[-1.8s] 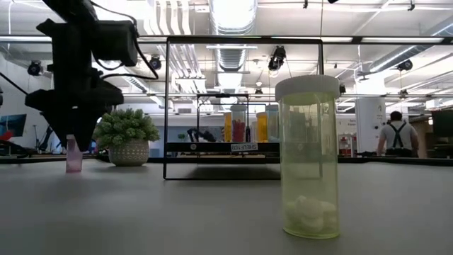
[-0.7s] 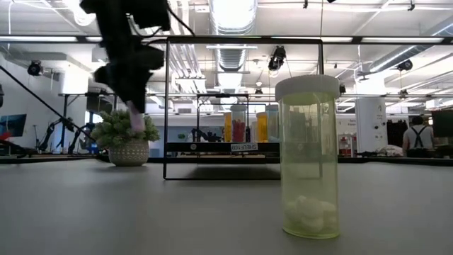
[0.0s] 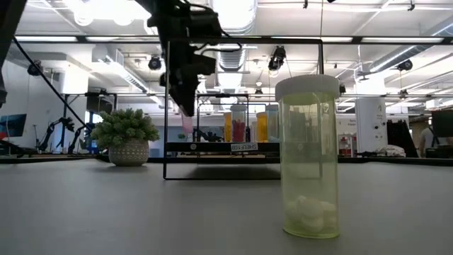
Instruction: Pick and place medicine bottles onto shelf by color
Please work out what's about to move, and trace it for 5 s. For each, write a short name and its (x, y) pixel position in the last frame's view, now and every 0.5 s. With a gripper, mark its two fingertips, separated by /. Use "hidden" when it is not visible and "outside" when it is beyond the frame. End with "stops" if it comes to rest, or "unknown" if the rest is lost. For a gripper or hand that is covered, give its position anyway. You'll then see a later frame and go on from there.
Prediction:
small pink bottle: (187, 120) (205, 130) (212, 134) (210, 134) (209, 134) (208, 134) (207, 134) (208, 134) stops
robot's left gripper: (192, 115)/(194, 116) (209, 125)/(211, 126) (215, 129)/(217, 130) (215, 129)/(217, 130) (213, 128)/(216, 129) (211, 128)/(215, 129) (210, 130)/(213, 132) (212, 128)/(216, 128) (212, 129)/(216, 129) (214, 128)/(219, 129) (216, 117)/(222, 118)

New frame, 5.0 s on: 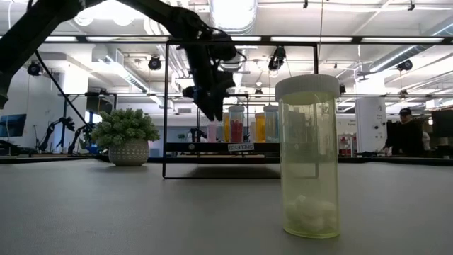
yellow-green pill bottle: (309, 157) (309, 157) (309, 157) (309, 157) (309, 157) (309, 157) (309, 157) (309, 157) (309, 157) (309, 157) (312, 125)
robot's left gripper: (216, 117)/(222, 118) (194, 70)/(199, 66) (124, 74)/(129, 63) (144, 45)/(153, 14) (203, 6)/outside outside outside outside (264, 82)/(320, 22) (259, 129)/(303, 103) (262, 132)/(285, 120)

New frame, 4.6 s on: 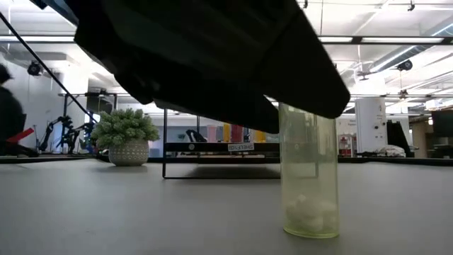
yellow-green pill bottle: (309, 157) (313, 118) (317, 79) (319, 55) hidden (223, 15) (201, 80) (208, 116) (210, 132) stops
robot's left gripper: (257, 135)/(295, 114) (264, 131)/(284, 120) (275, 115)/(290, 105) outside outside (218, 4)/outside (196, 73)/(199, 71) (210, 106)/(214, 106) (210, 121)/(214, 121) stops

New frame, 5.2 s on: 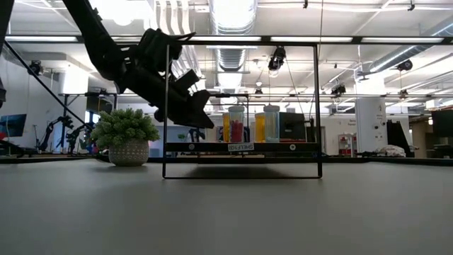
robot's left gripper: (210, 122)/(213, 122) (210, 122)/(215, 122) (212, 114)/(219, 112) (207, 73)/(212, 67) (190, 11)/(195, 3) outside outside outside outside outside outside

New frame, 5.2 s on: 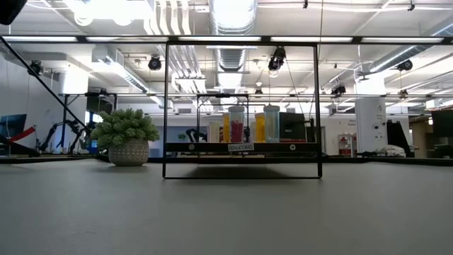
wide amber pill bottle: hidden hidden hidden (1, 127) (54, 108) (118, 92) (145, 100) (164, 103) (187, 110) (201, 125) (203, 128)
robot's left gripper: outside outside outside outside (43, 97)/(67, 77) (116, 91)/(133, 78) (147, 98)/(157, 90) (166, 92)/(174, 85) (187, 104)/(195, 99) (199, 118)/(207, 114) (204, 123)/(212, 120)

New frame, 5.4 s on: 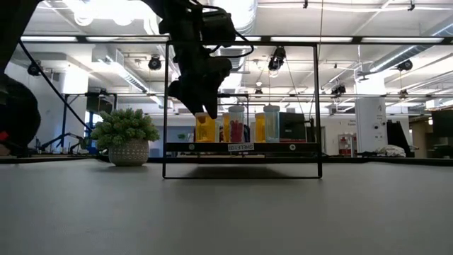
robot's left gripper: (207, 122)/(215, 119) (211, 121)/(220, 117) (213, 110)/(225, 104) (213, 90)/(224, 80) (181, 33)/(188, 20) (147, 31)/(153, 14) outside outside outside stops

